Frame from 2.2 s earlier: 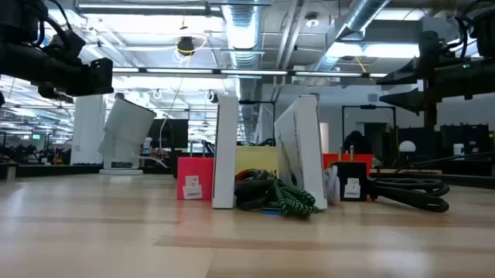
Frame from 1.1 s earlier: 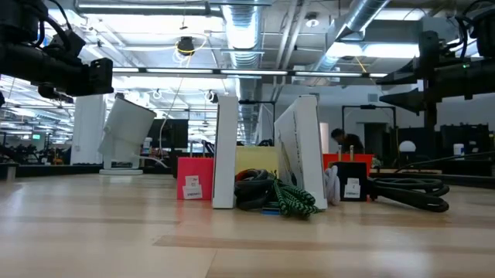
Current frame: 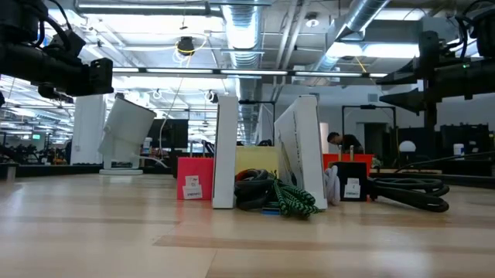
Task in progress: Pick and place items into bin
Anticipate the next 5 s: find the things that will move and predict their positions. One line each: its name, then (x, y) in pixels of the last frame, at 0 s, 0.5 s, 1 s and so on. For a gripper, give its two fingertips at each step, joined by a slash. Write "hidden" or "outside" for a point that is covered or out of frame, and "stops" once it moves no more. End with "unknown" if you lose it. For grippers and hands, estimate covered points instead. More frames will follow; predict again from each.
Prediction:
robot's right gripper: (375, 84)/(379, 99) (375, 84)/(379, 99) (375, 84)/(379, 99) (375, 84)/(379, 99) (375, 84)/(379, 99) (375, 84)/(379, 99) (376, 85)/(379, 99) (380, 67)/(384, 81) outside/(401, 17) outside outside

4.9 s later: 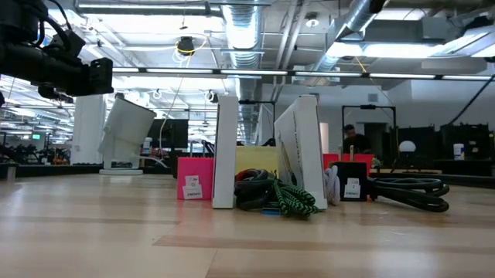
robot's right gripper: outside outside/(321, 12) (334, 36)/(347, 57) (334, 14)/(347, 38) outside/(378, 3) (412, 43)/(433, 50) (375, 61)/(396, 69) (321, 74)/(346, 87) (284, 67)/(310, 83) (281, 75)/(308, 90) (281, 75)/(308, 90)

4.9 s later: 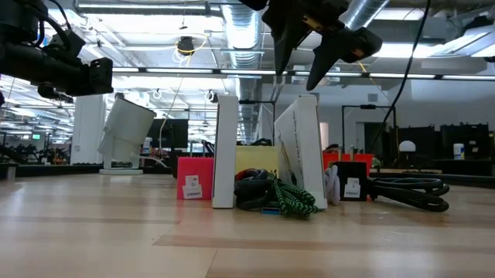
robot's right gripper: (280, 76)/(308, 90) (280, 75)/(308, 89) (276, 71)/(304, 86) (275, 75)/(302, 90) (276, 75)/(304, 90) (282, 81)/(307, 95) (289, 86)/(313, 98) (274, 94)/(299, 106) (275, 93)/(300, 101) (272, 97)/(297, 105) (267, 108)/(294, 116)

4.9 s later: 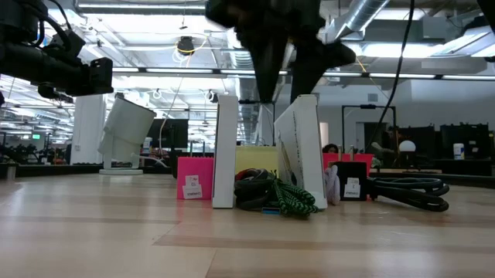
white SD card reader box: (300, 152) (300, 152) (300, 152) (301, 152) (302, 152) (306, 153) (313, 153) (320, 154) (321, 154) (319, 147) (319, 135)
robot's right gripper: (268, 106)/(295, 113) (268, 106)/(294, 115) (270, 120)/(297, 126) (275, 121)/(301, 126) (275, 121)/(301, 126) (277, 121)/(297, 125) (282, 122)/(293, 124) (283, 122)/(292, 124) (282, 122)/(291, 124) (282, 114)/(291, 117) (287, 104)/(296, 106)

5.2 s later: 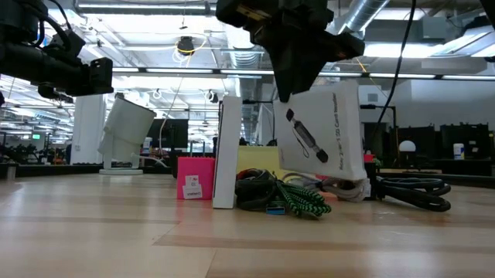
white SD card reader box: (319, 130) (324, 109) (336, 92) (333, 84) (334, 93) (329, 101) (329, 102) (327, 101) (328, 116) (330, 131) (331, 144)
robot's right gripper: (286, 100)/(295, 102) (296, 82)/(304, 84) (310, 70)/(316, 71) (316, 62)/(322, 63) (318, 83)/(322, 84) (318, 89)/(323, 90) (318, 89)/(323, 90) (315, 86)/(320, 87) (318, 100)/(323, 100) (322, 115)/(327, 115) (321, 119)/(327, 120)

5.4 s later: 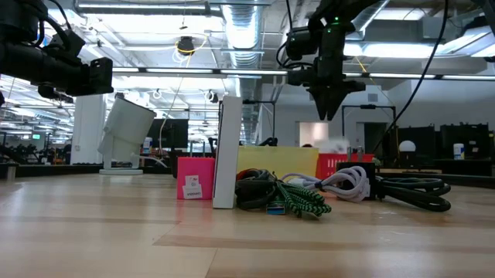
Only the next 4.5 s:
robot's right gripper: (322, 120)/(328, 120) (322, 119)/(327, 120) (317, 115)/(323, 115) (293, 99)/(301, 104) (253, 66)/(273, 85) (250, 55)/(275, 76) (243, 54)/(273, 77) (199, 70)/(234, 94) (211, 85)/(247, 103) (216, 88)/(252, 104)

